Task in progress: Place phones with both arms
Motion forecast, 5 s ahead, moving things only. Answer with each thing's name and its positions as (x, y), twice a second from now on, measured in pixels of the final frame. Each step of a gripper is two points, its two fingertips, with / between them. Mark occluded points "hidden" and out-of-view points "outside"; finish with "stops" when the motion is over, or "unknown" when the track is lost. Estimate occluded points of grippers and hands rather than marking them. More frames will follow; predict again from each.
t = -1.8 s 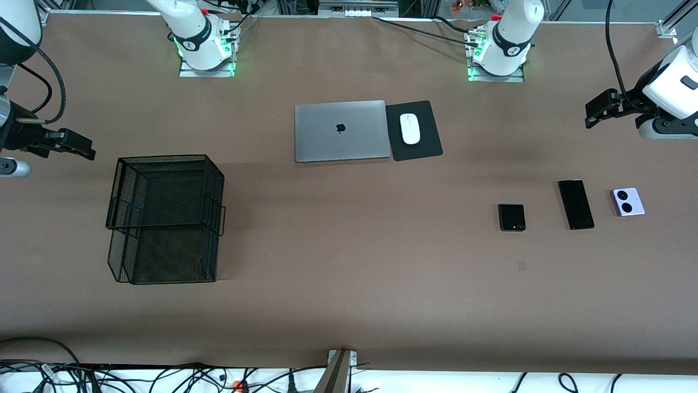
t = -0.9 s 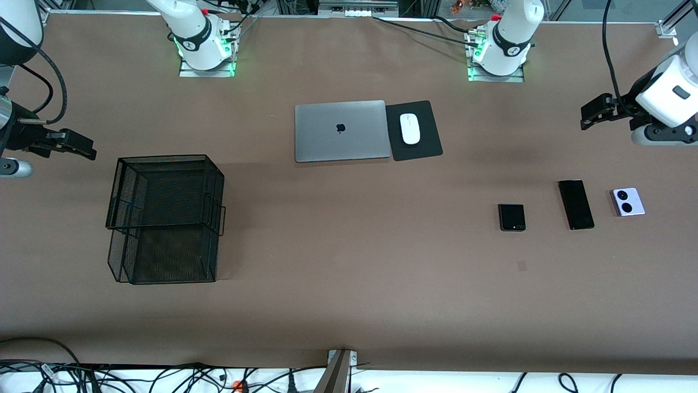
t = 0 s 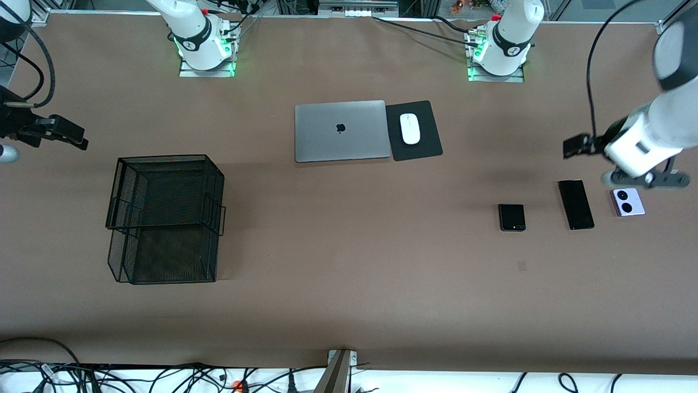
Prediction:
robot's left gripper: (565, 157)/(606, 158) (535, 200)/(570, 202) (512, 214)/(543, 217) (501, 213)/(529, 216) (498, 213)/(526, 216) (499, 216)/(522, 218) (498, 217)/(522, 220) (450, 219)/(477, 223) (367, 204)/(392, 204) (342, 205)/(365, 206) (337, 207)/(365, 208)

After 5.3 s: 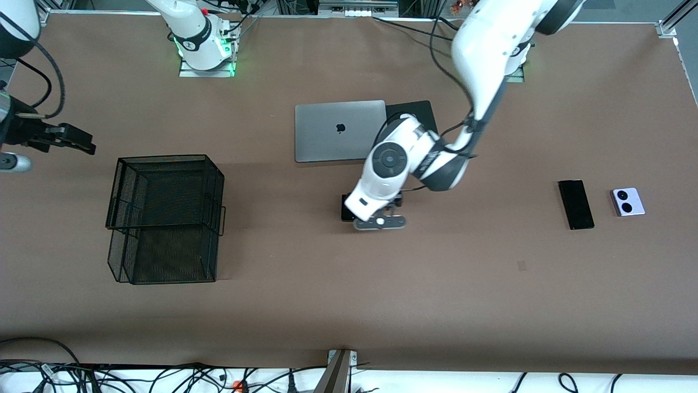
small square black phone: (353, 207) (353, 207) (353, 207) (353, 207) (353, 207) (353, 207) (353, 207) (353, 207) (352, 209) (298, 202) (226, 192)
robot's left gripper: (356, 206)/(386, 205) (422, 196)/(457, 197) (500, 171)/(544, 176) (537, 132)/(586, 137) (571, 144)/(615, 147) (575, 145)/(616, 148) (575, 137)/(616, 140) (575, 135)/(615, 139) (575, 135)/(615, 139) (582, 132)/(622, 135) (590, 166)/(626, 165)
robot's right gripper: (51, 149)/(93, 151) (113, 162)/(153, 165) (229, 173)/(266, 175) (328, 190)/(360, 194) (336, 201)/(365, 204) (339, 203)/(367, 204) (340, 203)/(367, 203) (339, 202)/(365, 204) (341, 203)/(363, 205) (328, 186)/(354, 190) (242, 181)/(273, 183)

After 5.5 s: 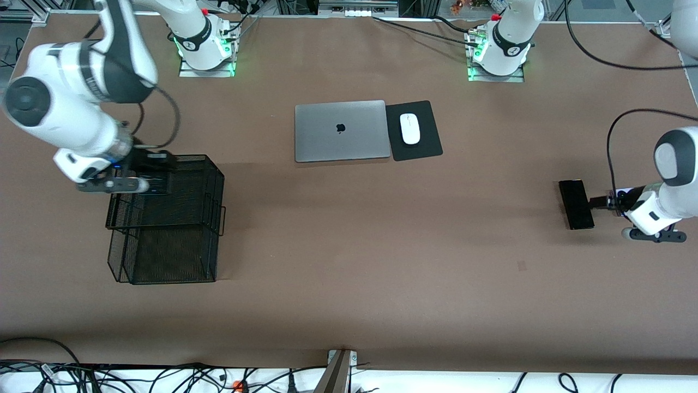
small square black phone: (154, 181) (145, 190) (138, 198) stops
long black smartphone: (576, 204) (576, 204) (576, 204) (576, 204) (576, 204) (577, 205) (591, 209) (546, 214) (453, 220) (377, 222) (369, 222)
robot's left gripper: (591, 205)/(623, 207) (571, 218)/(598, 220) (564, 214)/(590, 216) (567, 212)/(593, 212) (565, 209)/(591, 208) (566, 208)/(588, 208) (580, 211)/(602, 211) (555, 222)/(580, 223) (443, 223)/(469, 226) (361, 222)/(384, 222) (358, 228)/(386, 227)
robot's right gripper: (145, 171)/(173, 170) (119, 182)/(147, 182) (127, 190)/(153, 190) (118, 191)/(150, 190) (92, 170)/(127, 170) (90, 153)/(128, 156) (100, 152)/(138, 157) (75, 146)/(115, 153) (56, 145)/(96, 151) (65, 149)/(105, 153) (93, 164)/(132, 166)

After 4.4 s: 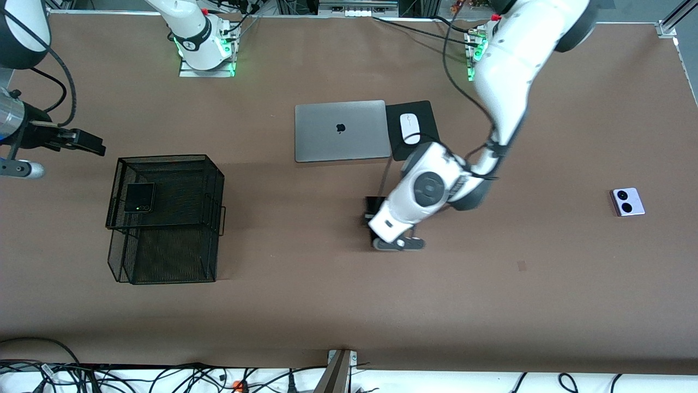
long black smartphone: (378, 222) (369, 222) (369, 222) (369, 222) (369, 222) (369, 222) (369, 222) (369, 222) (369, 222) (365, 219) (360, 213)
robot's left gripper: (367, 223)/(391, 224) (357, 227)/(385, 226) (418, 234)/(450, 230) (526, 222)/(567, 220) (567, 176)/(610, 173) (578, 167)/(619, 164) (578, 166)/(619, 164) (584, 165)/(626, 165) (592, 164)/(634, 164) stops
robot's right gripper: (62, 148)/(102, 152) (88, 163)/(128, 164) (149, 176)/(188, 179) (251, 182)/(286, 186) (330, 184)/(361, 186) (351, 200)/(379, 194) (352, 217)/(379, 208) (352, 219)/(380, 213) (354, 218)/(379, 213) (354, 218)/(376, 213) (346, 206)/(369, 204)

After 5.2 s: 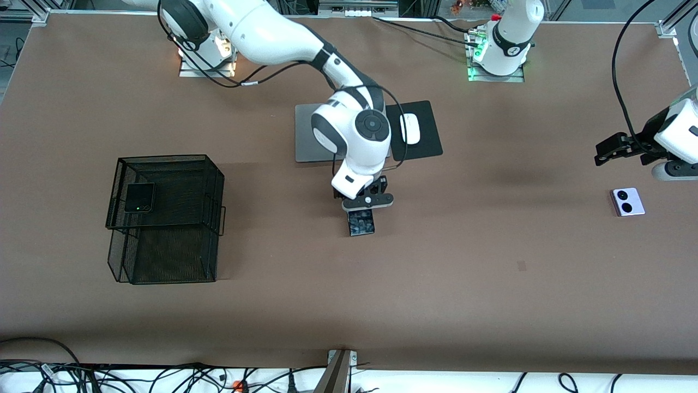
long black smartphone: (359, 210) (337, 188) (254, 180) (215, 175) (178, 169) (178, 176) (179, 183) (179, 189) stops
robot's left gripper: (598, 162)/(640, 161) (605, 171)/(647, 169) (607, 171)/(649, 169) (605, 171)/(647, 169) (605, 171)/(647, 169) (604, 170)/(647, 169) (604, 170)/(646, 168) (604, 170)/(646, 168) (630, 172)/(671, 167) (661, 204)/(697, 200) (636, 211)/(667, 210)
robot's right gripper: (344, 201)/(368, 198) (322, 175)/(350, 173) (238, 169)/(267, 167) (150, 157)/(179, 156) (161, 157)/(189, 156) (164, 166)/(190, 166) (166, 172)/(192, 172) (161, 172)/(192, 174) (148, 164)/(181, 166) (128, 145)/(163, 147) (120, 133)/(158, 136)

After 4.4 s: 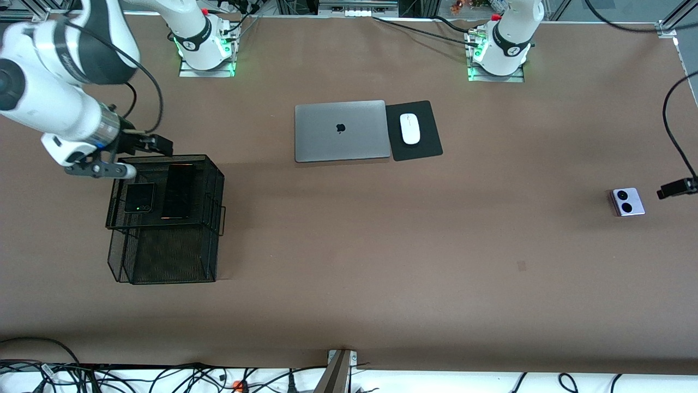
lavender flip phone: (628, 202) (628, 202) (628, 202) (631, 203) (638, 207) (644, 210) (540, 213) (448, 215) (413, 217) (378, 219) (366, 219)
robot's left gripper: (661, 196)/outside (645, 213)/(678, 211) (621, 208)/(650, 207) (615, 207)/(642, 206) (616, 208)/(640, 208) (634, 212)/(661, 215) (544, 218)/(574, 219) (399, 223)/(426, 222) (355, 221)/(378, 222) (357, 225)/(384, 224) (434, 224)/(468, 219)
robot's right gripper: (134, 151)/(169, 153) (119, 134)/(157, 137) (102, 129)/(142, 134) (82, 132)/(125, 136) (41, 129)/(83, 136) (40, 128)/(81, 134) (45, 129)/(86, 134) (47, 130)/(87, 136) (48, 130)/(88, 136) (65, 135)/(105, 139) (121, 155)/(160, 159)

